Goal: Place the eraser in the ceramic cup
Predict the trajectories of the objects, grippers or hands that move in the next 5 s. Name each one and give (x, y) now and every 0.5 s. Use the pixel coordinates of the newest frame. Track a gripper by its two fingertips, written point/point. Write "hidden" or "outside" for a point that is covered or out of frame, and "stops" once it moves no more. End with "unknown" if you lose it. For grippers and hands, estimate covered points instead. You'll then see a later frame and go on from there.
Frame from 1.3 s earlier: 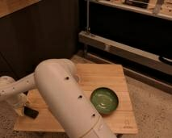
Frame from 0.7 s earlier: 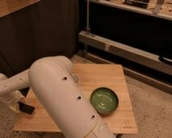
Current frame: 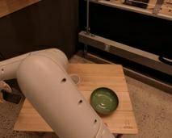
black rectangular eraser: (11, 97) (25, 97) (39, 97) (53, 97) (67, 97) (81, 97) (99, 102) (116, 105) (118, 101) (113, 99) (108, 97)
robot's right gripper: (6, 94)/(6, 93) (12, 84)/(13, 83) (28, 81)/(29, 79) (46, 82)/(47, 81) (55, 85)/(56, 83) (77, 85)/(78, 84) (100, 94)/(102, 94) (121, 99)/(123, 99) (122, 93)/(124, 94) (119, 89)/(120, 90) (113, 85)/(115, 86)

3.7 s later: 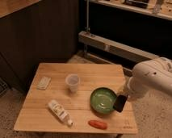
black rectangular eraser: (120, 103) (116, 100) (111, 98) (107, 96) (102, 94) (97, 92) (93, 90) (88, 87) (83, 85) (79, 83) (74, 81)
robot's right gripper: (125, 96)/(127, 97) (120, 92)/(121, 92) (116, 87)/(117, 88) (113, 84)/(114, 85) (104, 80)/(105, 80) (100, 77)/(101, 77) (94, 74)/(95, 75) (86, 71)/(87, 71) (77, 70)/(78, 70) (76, 72)/(78, 72) (76, 74)/(77, 74)

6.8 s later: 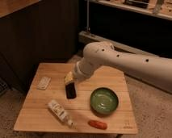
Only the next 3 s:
black rectangular eraser: (71, 90) (71, 82) (71, 79) (72, 77) (73, 75) (73, 73) (74, 71)
robot's right gripper: (72, 82)/(73, 82) (71, 74)/(73, 74) (72, 68)/(74, 68) (70, 62)/(71, 62) (72, 57)/(73, 57) (73, 57)/(74, 57) (75, 64)/(76, 64)

